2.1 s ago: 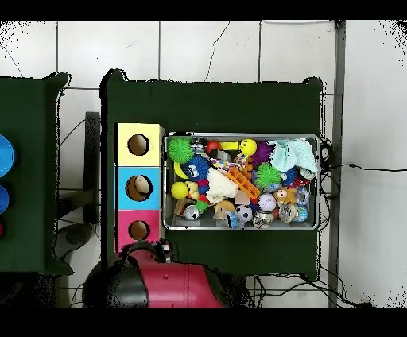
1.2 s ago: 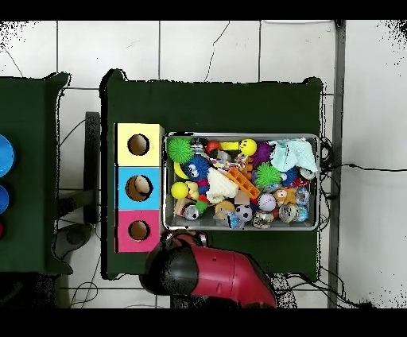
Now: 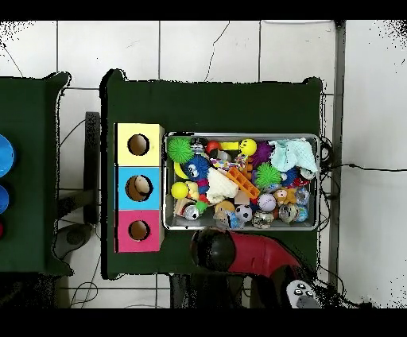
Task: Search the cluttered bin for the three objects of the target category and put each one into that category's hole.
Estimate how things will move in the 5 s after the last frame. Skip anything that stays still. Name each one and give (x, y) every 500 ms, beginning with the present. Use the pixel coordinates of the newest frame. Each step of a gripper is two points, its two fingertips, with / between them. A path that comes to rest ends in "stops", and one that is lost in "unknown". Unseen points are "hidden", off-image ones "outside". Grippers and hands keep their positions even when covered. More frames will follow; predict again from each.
gripper: (208, 235)/(220, 234) (210, 228)/(223, 228) (207, 223)/(219, 222) (207, 217)/(219, 216) (214, 202)/(227, 201) (219, 191)/(232, 190) (223, 190)/(234, 189) (224, 190)/(236, 189) (225, 189)/(236, 188) (226, 191)/(238, 189) (232, 190)/(244, 188)

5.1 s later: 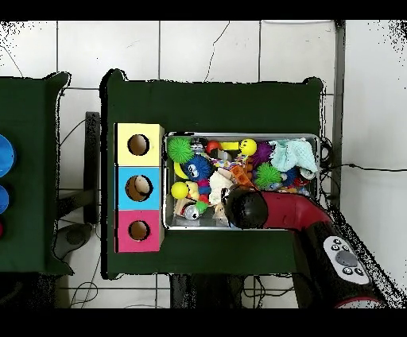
orange toy brick: (245, 182) (239, 186) stops
gripper: (232, 190)/(244, 189) (224, 192)/(237, 190) (209, 178)/(222, 175) (206, 168)/(219, 165) (214, 159)/(226, 156) (229, 156)/(242, 153) (229, 160)/(240, 156) (220, 163)/(230, 159) (214, 162)/(225, 158) (221, 158)/(222, 158) (221, 156)/(221, 156)

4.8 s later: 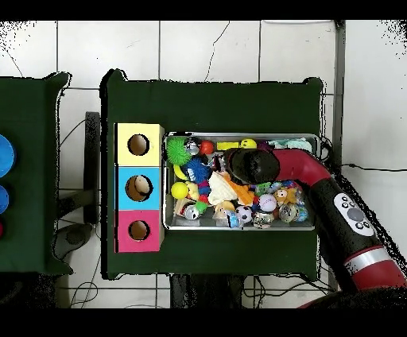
gripper: (221, 156)/(221, 156) (220, 158)/(220, 158) (211, 160)/(211, 160) (201, 162)/(201, 162) (196, 168)/(196, 168) (188, 174)/(188, 174) (169, 181)/(169, 181) (160, 184)/(160, 184) (168, 181)/(168, 181) (155, 186)/(155, 186) (136, 194)/(136, 194)

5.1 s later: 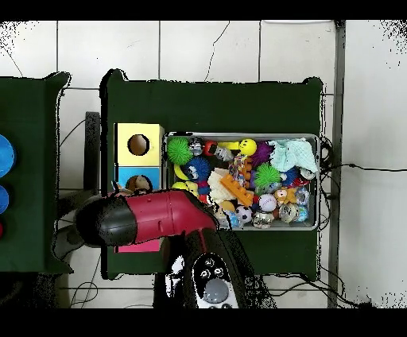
gripper: (133, 195)/(133, 195) (127, 198)/(127, 198) (122, 192)/(122, 192) (123, 185)/(123, 185) (121, 170)/(121, 170) (117, 159)/(117, 159) (117, 159)/(117, 159) (121, 163)/(121, 163) (121, 161)/(121, 161) (118, 155)/(118, 155) (116, 152)/(116, 152)

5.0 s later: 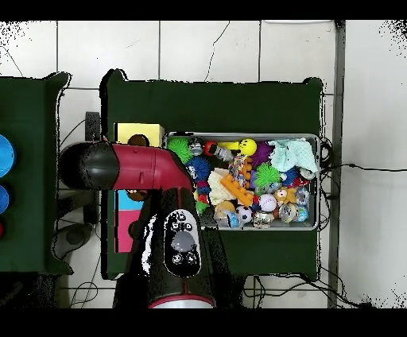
multicolored dotted cloth: (129, 172) (131, 168) (137, 161) (133, 157) (131, 140) (133, 138) (138, 142) (138, 145) (138, 146) (138, 146) hidden
gripper: (116, 152)/(116, 152) (121, 149)/(121, 149) (137, 143)/(137, 143) (138, 140)/(138, 140) (133, 137)/(133, 137) (133, 137)/(133, 137) (142, 142)/(142, 142) (140, 148)/(140, 148) (141, 145)/(141, 145) (142, 143)/(142, 143) (143, 135)/(143, 135)

